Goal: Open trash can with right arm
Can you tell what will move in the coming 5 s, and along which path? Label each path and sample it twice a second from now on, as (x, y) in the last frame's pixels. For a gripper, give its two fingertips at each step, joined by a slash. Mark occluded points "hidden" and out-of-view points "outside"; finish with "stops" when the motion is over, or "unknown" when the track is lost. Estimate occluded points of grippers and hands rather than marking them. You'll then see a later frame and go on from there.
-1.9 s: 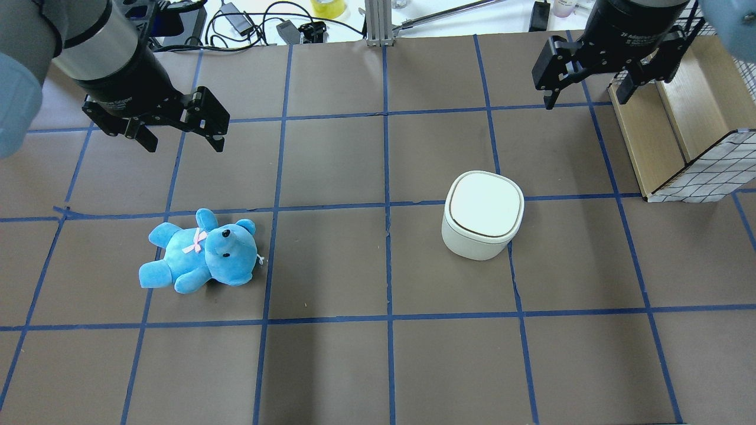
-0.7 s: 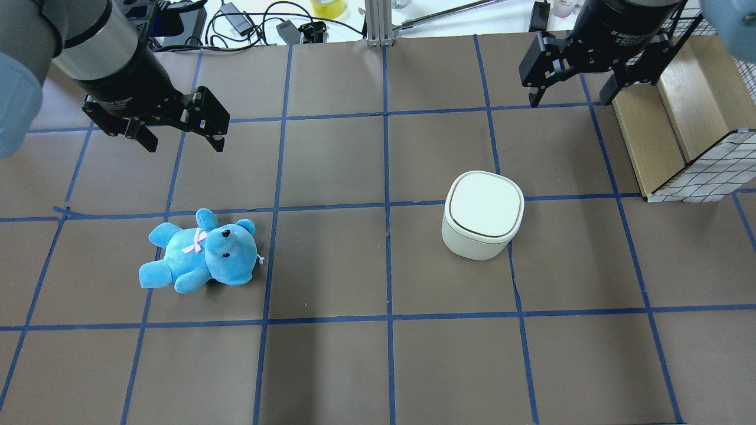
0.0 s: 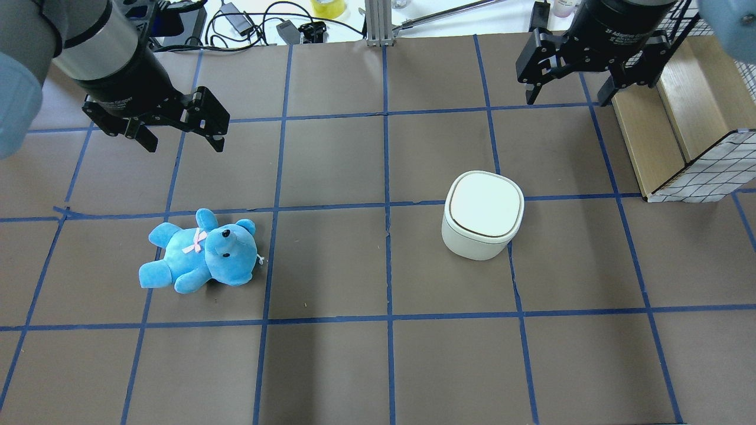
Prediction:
right gripper: (530, 103)/(602, 104) (528, 103)/(600, 104) (521, 106)/(591, 110) (484, 145)/(528, 146) (480, 172)/(496, 172) (487, 182)/(492, 182) (492, 184)/(496, 184) (496, 186)/(501, 186) (499, 193)/(503, 193) (498, 199)/(502, 199) (496, 202)/(502, 202)

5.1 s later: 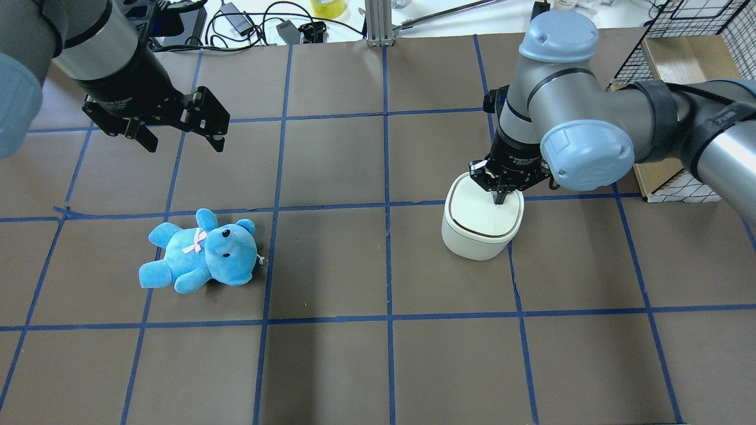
white trash can lid: (484, 205) (484, 204) (484, 205) (481, 194) (474, 187) stops
right gripper: (496, 203)/(502, 203) (497, 201)/(502, 201) (497, 203)/(503, 203) (506, 186)/(512, 186) (523, 152)/(531, 152) (530, 118)/(558, 118) (533, 110)/(574, 107) (536, 102)/(590, 97) (539, 93)/(607, 86) (543, 108)/(611, 102) (538, 124)/(607, 118)

